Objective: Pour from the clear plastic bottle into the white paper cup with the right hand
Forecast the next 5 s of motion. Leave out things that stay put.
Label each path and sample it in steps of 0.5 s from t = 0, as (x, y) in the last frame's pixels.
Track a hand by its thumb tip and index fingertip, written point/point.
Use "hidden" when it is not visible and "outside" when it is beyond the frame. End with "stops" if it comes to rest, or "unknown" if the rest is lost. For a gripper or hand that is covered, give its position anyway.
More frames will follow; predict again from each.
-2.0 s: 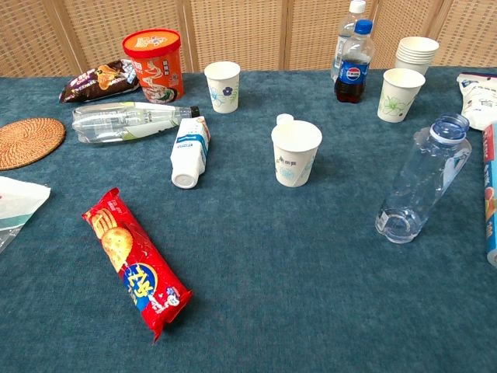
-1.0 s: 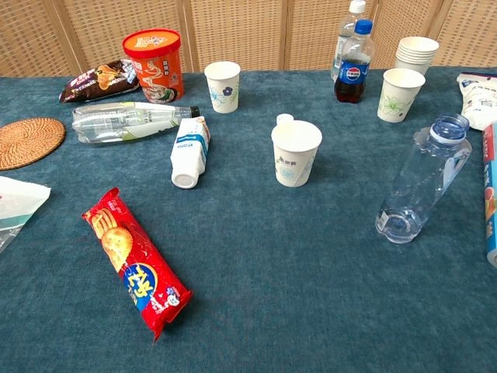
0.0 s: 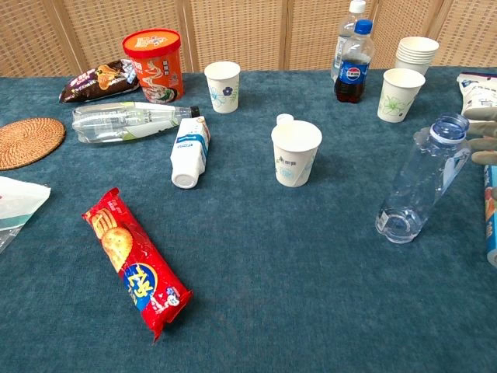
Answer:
clear uncapped plastic bottle: (423, 180) (423, 180) (423, 180) (418, 194) (419, 193) (434, 165) (435, 124) (400, 111) (370, 101) (367, 90) (367, 95)
right robot hand: (492, 193)/(463, 113) (452, 204)/(440, 132) (430, 204)/(412, 138) (413, 203)/(391, 170) (405, 198)/(395, 180) (416, 174)/(408, 160) (420, 138)/(411, 122) (385, 127)/(383, 106) (355, 116)/(349, 92) (352, 107)/(344, 78) (353, 113)/(341, 73)

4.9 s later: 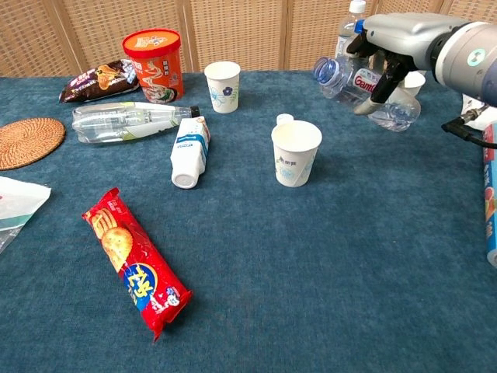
clear uncapped plastic bottle: (368, 93) (361, 103) (359, 102) (355, 99) (353, 99) (356, 97) (356, 95) (351, 96) (349, 97) (354, 104) (373, 97)
right robot hand: (354, 111)/(342, 72) (349, 123)/(337, 81) (351, 123)/(335, 82) (351, 121)/(333, 82) (352, 122)/(330, 85) (356, 119)/(332, 84) (357, 118)/(332, 83) (354, 119)/(328, 85) (353, 119)/(327, 85) (350, 127)/(333, 85) (357, 117)/(352, 75)

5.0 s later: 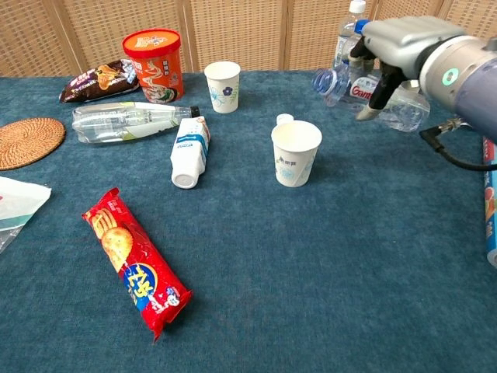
clear uncapped plastic bottle: (373, 97) (404, 90) (420, 96) (425, 107) (432, 113) (442, 122) (448, 127) stops
right robot hand: (357, 117)/(352, 75) (384, 106)/(390, 76) (399, 106)/(409, 84) (405, 115)/(414, 95) (414, 120)/(421, 102) (424, 127)/(428, 109) (432, 133)/(430, 106) (447, 128)/(449, 97) (458, 97)/(453, 79) (464, 72)/(452, 61) outside

